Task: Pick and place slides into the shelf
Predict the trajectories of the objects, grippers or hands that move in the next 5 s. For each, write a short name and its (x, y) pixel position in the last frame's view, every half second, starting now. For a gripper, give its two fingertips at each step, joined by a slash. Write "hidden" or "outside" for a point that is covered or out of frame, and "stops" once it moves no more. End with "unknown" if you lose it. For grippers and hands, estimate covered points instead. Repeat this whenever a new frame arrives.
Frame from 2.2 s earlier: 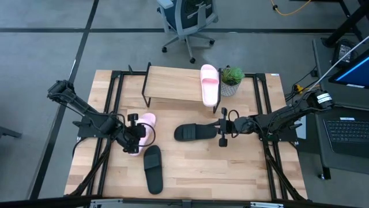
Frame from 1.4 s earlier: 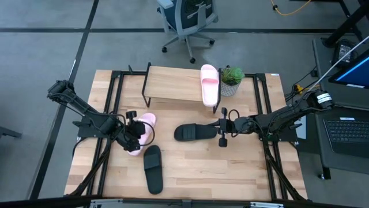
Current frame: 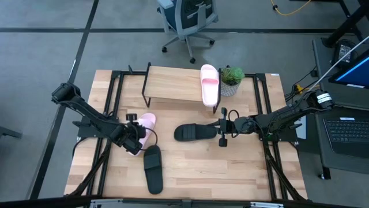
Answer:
pink slide: (142, 134) (142, 133) (142, 133) (143, 134) (143, 135) (147, 136) (153, 131) (163, 117) (175, 102) (184, 90) (188, 85)
robot's left gripper: (141, 127)/(141, 131) (141, 124)/(141, 128) (141, 124)/(142, 128) (143, 126)/(143, 127) (142, 126)/(142, 127) (147, 128)/(147, 128) (153, 122)/(153, 122) (163, 107)/(163, 107) (174, 90)/(174, 90) (182, 78)/(182, 78) (186, 74)/(186, 74)
robot's right gripper: (206, 126)/(206, 126) (206, 126)/(206, 126) (207, 127)/(207, 126) (207, 127)/(207, 126) (207, 127)/(207, 126) (207, 125)/(207, 125) (214, 127)/(214, 127) (215, 128)/(215, 127) (217, 130)/(217, 130) stops

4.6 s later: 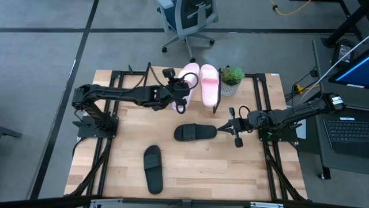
robot's left gripper: (184, 78)/(184, 78) (186, 74)/(186, 74) (187, 74)/(187, 74) (187, 74)/(187, 74) (185, 76)/(185, 76) (187, 78)/(187, 78) (187, 78)/(187, 78) (189, 77)/(189, 77) (189, 75)/(190, 79) (191, 75)/(192, 79) (189, 77)/(190, 82)

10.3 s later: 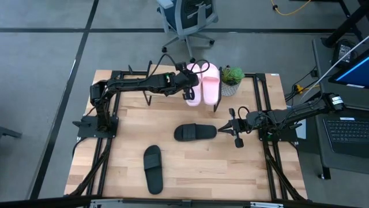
robot's left gripper: (192, 77)/(192, 78) (194, 77)/(194, 77) (195, 78)/(196, 80) (196, 79)/(196, 82) (183, 82)/(184, 85) (169, 103)/(170, 104) (160, 115)/(160, 115) (156, 124)/(156, 124) stops
robot's right gripper: (218, 131)/(218, 130) (218, 131)/(218, 130) (218, 131)/(218, 130) (218, 131)/(218, 130) (218, 131)/(218, 130) (217, 132)/(217, 132) (210, 134)/(210, 134) (197, 135)/(197, 135) (196, 130)/(195, 127) (199, 133)/(197, 130) (195, 129)/(193, 126)

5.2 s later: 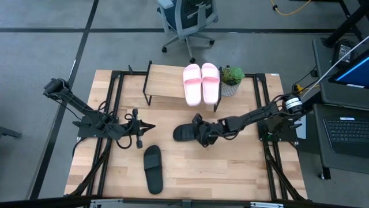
black slide: (194, 132) (194, 132) (192, 131) (191, 132) (190, 132) (190, 132) (190, 132) (189, 132) (188, 123) (179, 124) (174, 119)
robot's right gripper: (195, 130)/(193, 127) (196, 128)/(194, 125) (193, 129)/(191, 126) (190, 130)/(188, 127) (192, 130)/(190, 127) (192, 130)/(190, 127) (189, 128)/(187, 125) (188, 129)/(187, 127) (188, 119)/(188, 119) (181, 117)/(181, 117) (178, 111)/(178, 111)

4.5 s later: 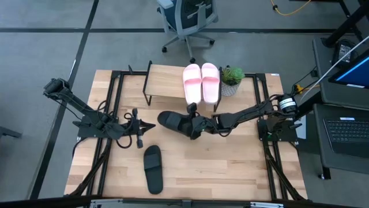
black slide: (179, 124) (174, 119) (171, 114) (170, 103) (170, 98) stops
robot's left gripper: (156, 126)/(156, 126) (157, 123)/(157, 123) (159, 114)/(159, 116) (166, 106)/(168, 110) (171, 99)/(174, 103) (171, 93)/(173, 97) (170, 92)/(172, 95) (169, 92)/(170, 94) (169, 92)/(170, 93) (169, 92)/(170, 94) (167, 89)/(168, 91)
robot's right gripper: (181, 117)/(181, 117) (178, 111)/(178, 111) (175, 108)/(175, 107) (175, 94)/(175, 93) (176, 90)/(176, 90) (176, 90)/(176, 90) (175, 92)/(175, 92) stops

